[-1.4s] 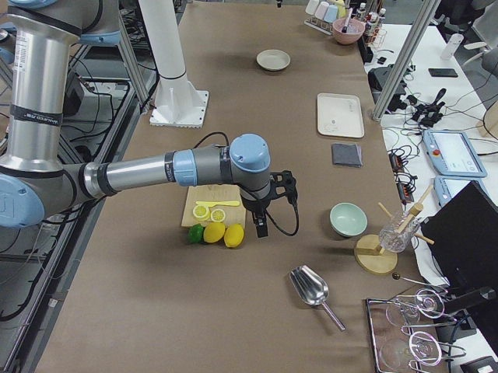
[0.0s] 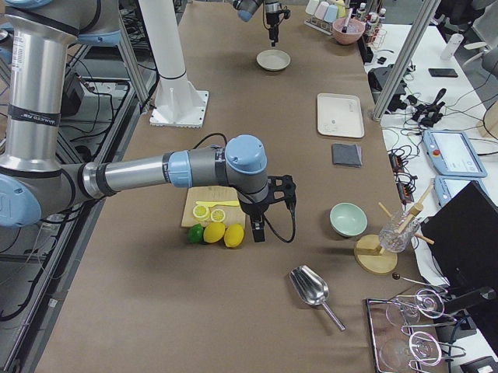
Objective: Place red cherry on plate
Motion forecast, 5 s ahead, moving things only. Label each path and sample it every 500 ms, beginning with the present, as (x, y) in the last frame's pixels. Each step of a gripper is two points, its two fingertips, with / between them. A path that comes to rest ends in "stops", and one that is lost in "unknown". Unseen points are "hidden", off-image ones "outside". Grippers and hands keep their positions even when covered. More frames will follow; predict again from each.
round cream plate: (273, 60) (273, 60) (273, 60) (272, 60) (273, 59) (276, 55) (276, 62) (271, 77) (265, 92) (252, 104) (245, 111)
robot's left gripper: (275, 44)/(272, 48) (273, 46)/(271, 49) (273, 50)/(271, 53) (272, 55)/(271, 57) (269, 56)/(269, 56) (272, 51)/(271, 51) (283, 44)/(282, 45) (285, 51)/(285, 51) (263, 82)/(263, 82) (246, 96)/(246, 96) (244, 102)/(244, 103)

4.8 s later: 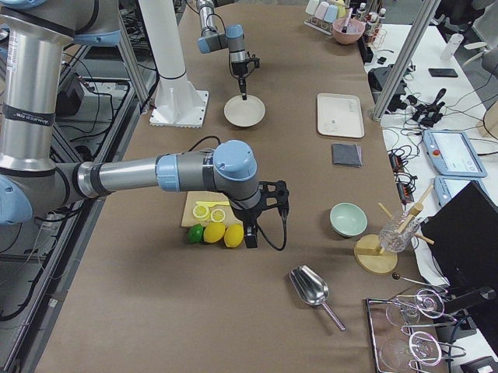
robot's left gripper: (244, 100)/(244, 100) (244, 104)/(244, 104) (245, 104)/(245, 104) (257, 81)/(256, 85) (271, 48)/(270, 51) (276, 19)/(273, 23) (279, 4)/(276, 10) outside/(276, 6) stops
robot's right gripper: (253, 215)/(255, 243) (252, 216)/(254, 244) (251, 217)/(253, 245) (251, 217)/(253, 245) (252, 216)/(254, 244) (253, 216)/(254, 244) (255, 195)/(255, 222) (255, 166)/(254, 190) (244, 152)/(241, 173) (235, 156)/(231, 174) (236, 163)/(231, 179)

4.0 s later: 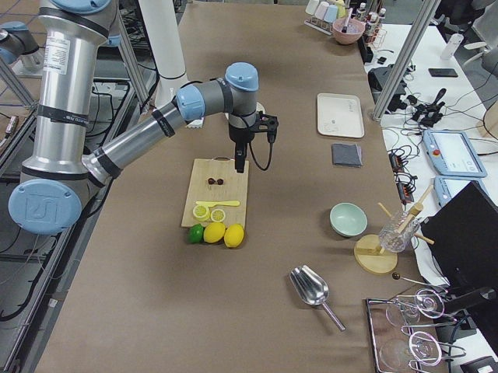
pair of dark red cherries: (216, 182) (216, 182) (216, 182) (216, 182) (216, 182) (216, 182) (216, 181) (216, 181) (217, 176) (225, 155) (233, 135)
robot's right gripper: (243, 153)/(240, 173) (235, 156)/(230, 174) (236, 163)/(232, 179) (233, 166)/(229, 181) (225, 167)/(220, 183) (221, 170)/(217, 185) (220, 172)/(216, 185) (219, 178)/(218, 182) (219, 177)/(218, 179) (222, 168)/(221, 171) (235, 137)/(234, 139)

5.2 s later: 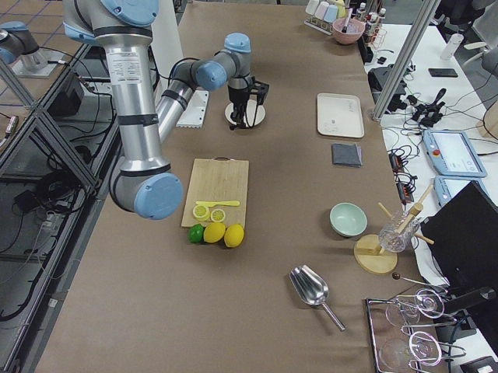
pair of dark red cherries: (237, 127) (247, 112) (258, 97) (258, 106) (254, 110) (247, 110) (243, 111) (241, 114) (240, 116) hidden hidden
robot's right gripper: (243, 118)/(242, 120) (262, 92)/(261, 94) (261, 95)/(260, 97) (260, 106)/(259, 108) (259, 109)/(259, 110) (252, 106)/(252, 108) (242, 111)/(242, 113) (243, 109)/(242, 115) (253, 100)/(253, 111) (273, 118)/(275, 131) (282, 153)/(286, 171)

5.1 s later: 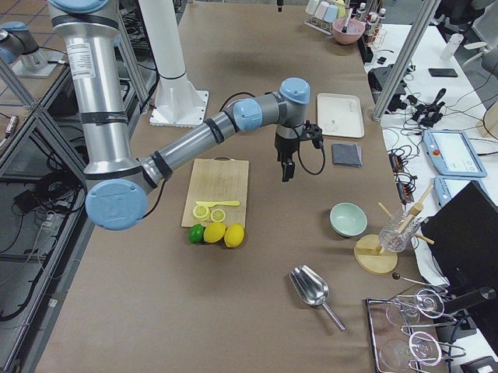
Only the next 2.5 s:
robot's left gripper: (280, 6)/(279, 12) (279, 9)/(276, 15) (277, 11)/(275, 17) (277, 4)/(276, 10) outside/(276, 4) outside/(273, 3)
robot's right gripper: (281, 159)/(285, 177) (259, 198)/(264, 222) (251, 224)/(252, 252) (251, 238)/(253, 267) (250, 241)/(252, 271) (253, 244)/(257, 273)

